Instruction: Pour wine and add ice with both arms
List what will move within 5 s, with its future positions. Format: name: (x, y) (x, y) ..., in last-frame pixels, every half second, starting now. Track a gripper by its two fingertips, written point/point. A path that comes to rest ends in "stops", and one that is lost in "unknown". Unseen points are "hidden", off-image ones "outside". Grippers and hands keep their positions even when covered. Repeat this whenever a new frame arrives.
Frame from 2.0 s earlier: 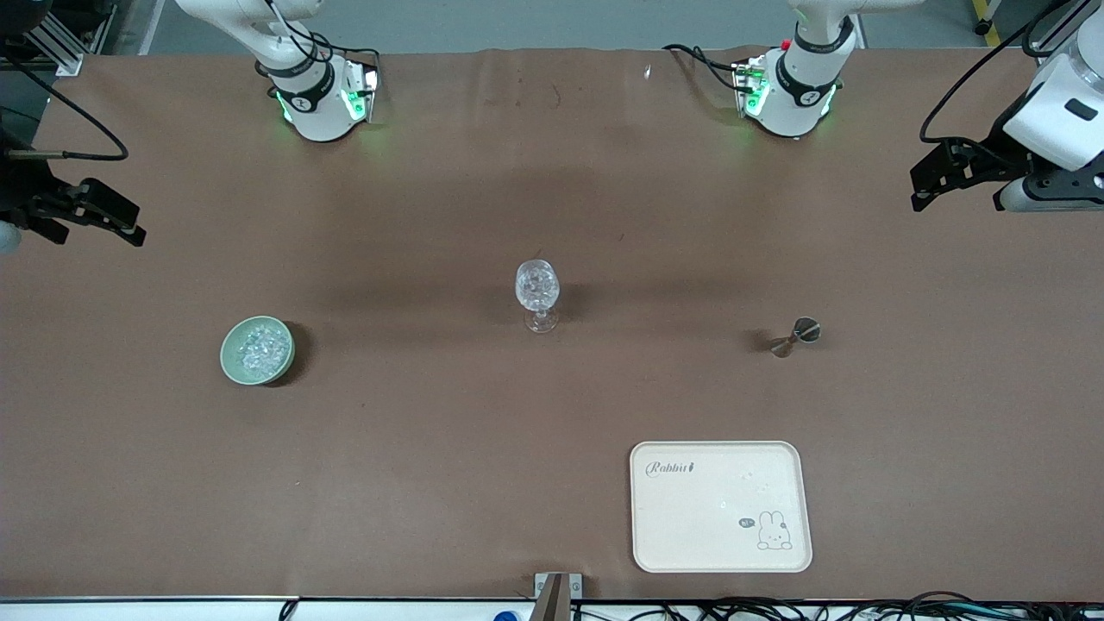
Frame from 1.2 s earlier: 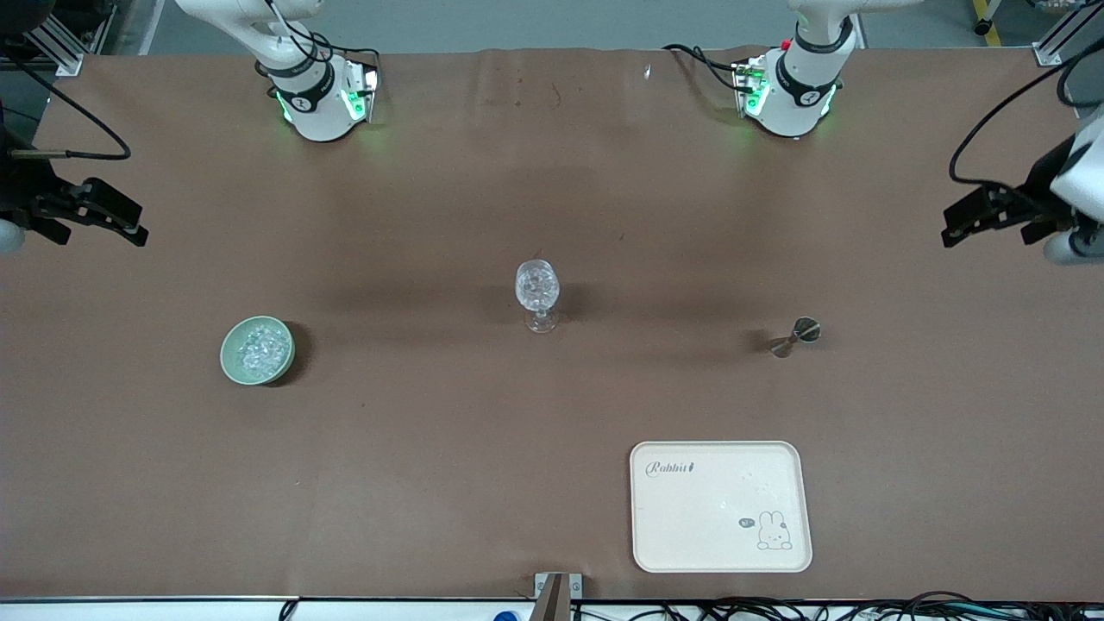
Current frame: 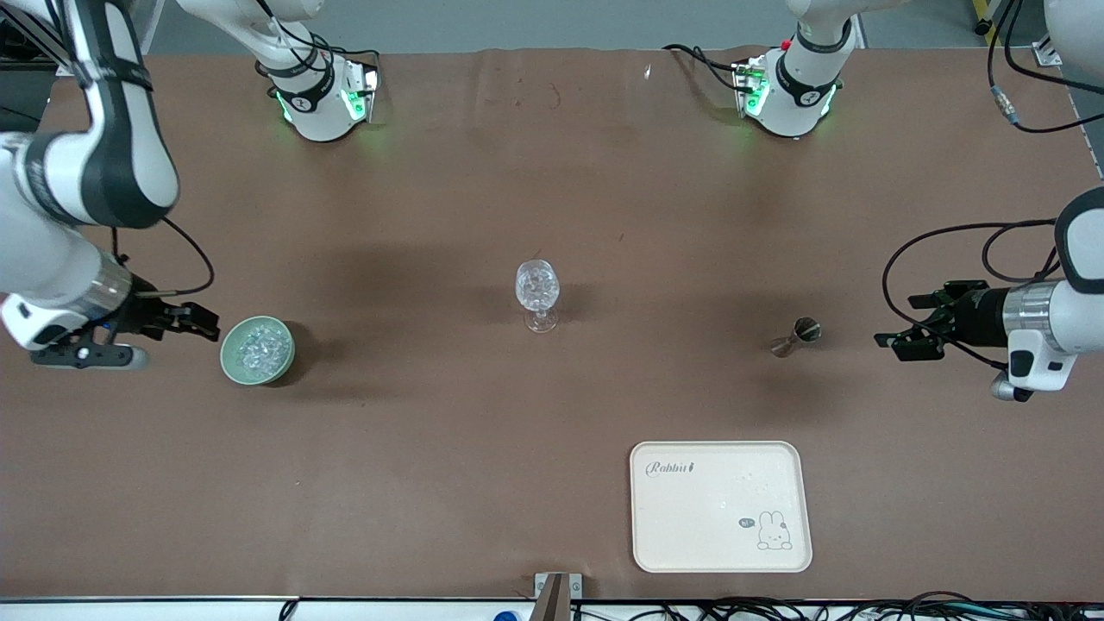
metal jigger: (797, 336) (797, 336) (797, 336) (797, 336) (797, 336) (797, 336) (797, 336) (797, 336) (794, 338) (786, 342) (768, 347)
robot's left gripper: (878, 340)/(909, 304) (854, 355)/(872, 315) (839, 362)/(850, 323) (825, 367)/(830, 328) (811, 363)/(815, 326) (797, 356)/(802, 324) (791, 355)/(796, 325) (786, 351)/(791, 326) (785, 345)/(788, 332) (779, 349)/(781, 340) (757, 354)/(759, 344)
robot's right gripper: (161, 334)/(213, 335) (219, 345)/(258, 346) (236, 349)/(267, 351) (242, 352)/(265, 353) (246, 354)/(259, 356) (191, 337)/(207, 338) (119, 260)/(138, 262) (99, 212)/(121, 211) (102, 229)/(123, 228) (108, 235)/(129, 233) (109, 235)/(130, 233)

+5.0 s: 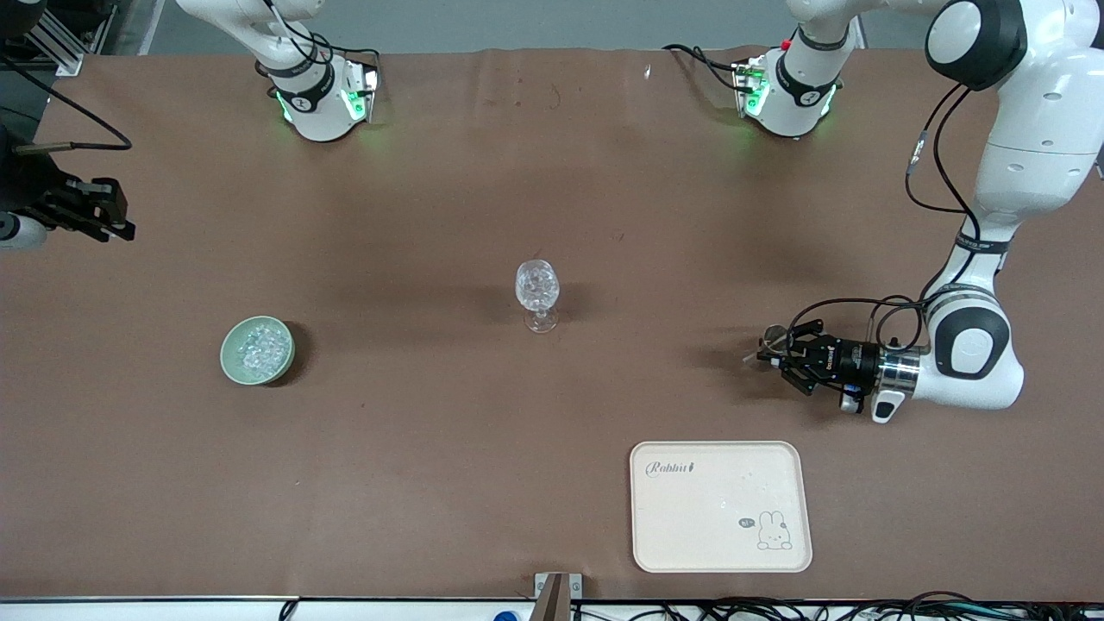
metal jigger: (768, 347) (722, 347) (654, 330) (606, 304) (576, 286) (562, 283) (557, 282) (556, 281) (558, 282) (564, 285) (570, 287)
robot's left gripper: (757, 354)/(759, 344) (714, 356)/(716, 345) (646, 343)/(648, 332) (605, 313)/(608, 302) (589, 302)/(592, 291) (576, 297)/(579, 286) (569, 293)/(571, 282) (570, 294)/(573, 283) (571, 293)/(573, 283) (573, 297)/(576, 287) (579, 298)/(582, 287)

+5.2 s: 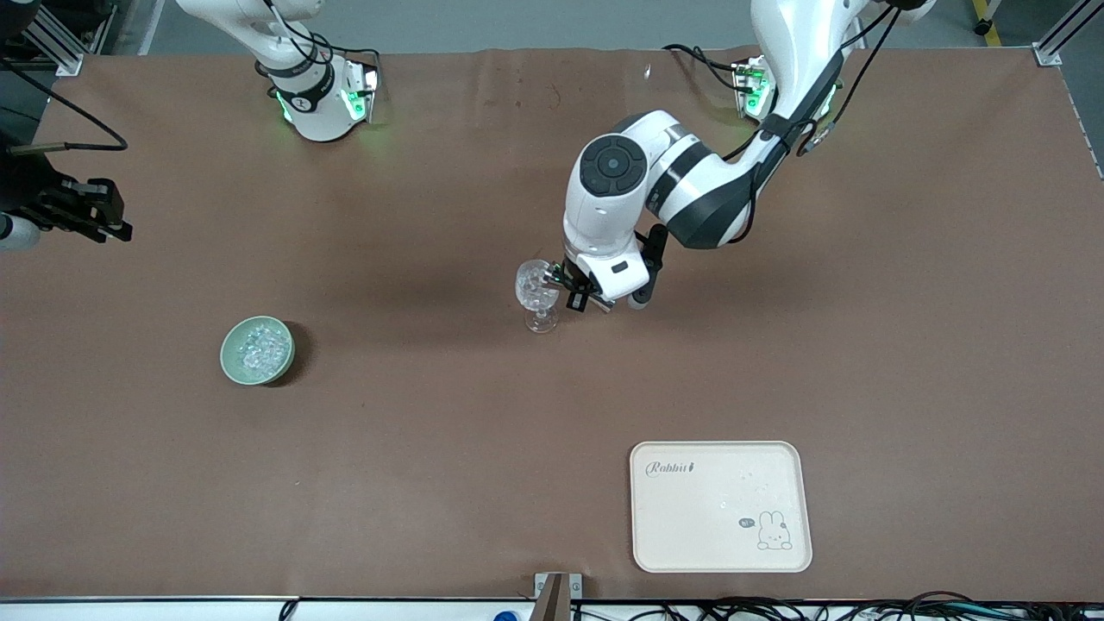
metal jigger: (573, 288) (574, 285) (576, 287) (578, 289) (575, 291) (572, 291) (589, 314) (628, 358) (704, 438) (757, 485) (768, 492)
robot's left gripper: (579, 296)/(582, 286) (574, 287)/(578, 277) (574, 289)/(579, 280) (574, 292)/(579, 283) (576, 297)/(582, 288) (567, 293)/(574, 285) (568, 303)/(574, 294) (620, 364)/(621, 353) (714, 451)/(710, 438) (755, 492)/(749, 479) (765, 507)/(759, 495)
robot's right gripper: (107, 235)/(128, 234) (106, 235)/(128, 234) (106, 235)/(128, 234) (106, 235)/(128, 233) (106, 235)/(127, 233) (106, 235)/(127, 233) (106, 235)/(127, 233) (133, 235)/(154, 232) (305, 255)/(324, 254) (453, 270)/(471, 270) (518, 264)/(534, 264)

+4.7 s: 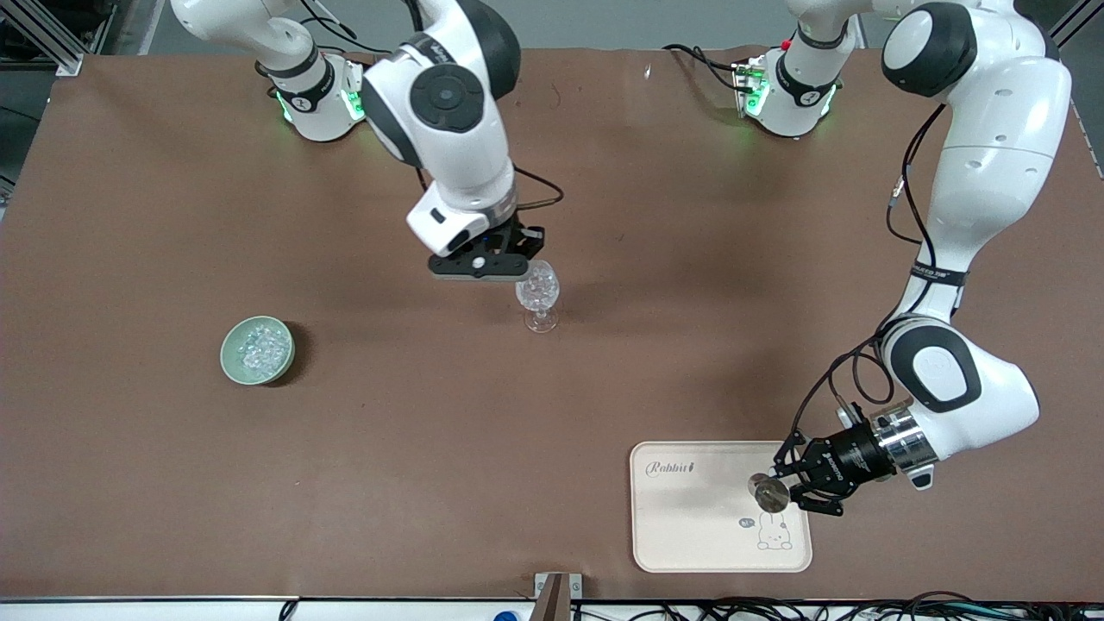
robot's left gripper: (764, 500)/(758, 488) (763, 504)/(756, 492) (762, 497)/(757, 486) (759, 495)/(753, 484) (756, 495)/(750, 484) (766, 508)/(748, 475) (816, 512)/(801, 461) (839, 476)/(858, 435) (899, 428)/(949, 407) (931, 361)/(1001, 351) (923, 270)/(1002, 265)
robot's right gripper: (496, 266)/(513, 266) (523, 270)/(540, 270) (521, 279)/(537, 278) (508, 281)/(545, 280) (483, 292)/(538, 292) (303, 333)/(367, 332) (116, 292)/(185, 292) (9, 234)/(91, 234) outside/(80, 197) (38, 211)/(116, 206) (34, 233)/(113, 228)

